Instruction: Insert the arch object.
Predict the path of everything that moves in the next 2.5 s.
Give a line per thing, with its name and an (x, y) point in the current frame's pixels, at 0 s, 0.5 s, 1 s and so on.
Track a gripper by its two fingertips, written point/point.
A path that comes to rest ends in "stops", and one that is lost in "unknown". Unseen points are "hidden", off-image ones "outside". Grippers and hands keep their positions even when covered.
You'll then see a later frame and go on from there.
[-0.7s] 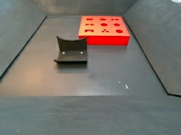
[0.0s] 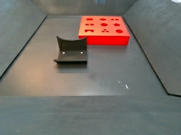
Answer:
blue arch peg: (100, 1) (95, 5) (88, 16) (91, 19) (90, 25) (89, 29)
robot gripper: outside (89, 1)/(100, 1) (83, 13)/(94, 14) (85, 16)/(96, 17) (85, 21)/(95, 22) (84, 26)/(94, 26)

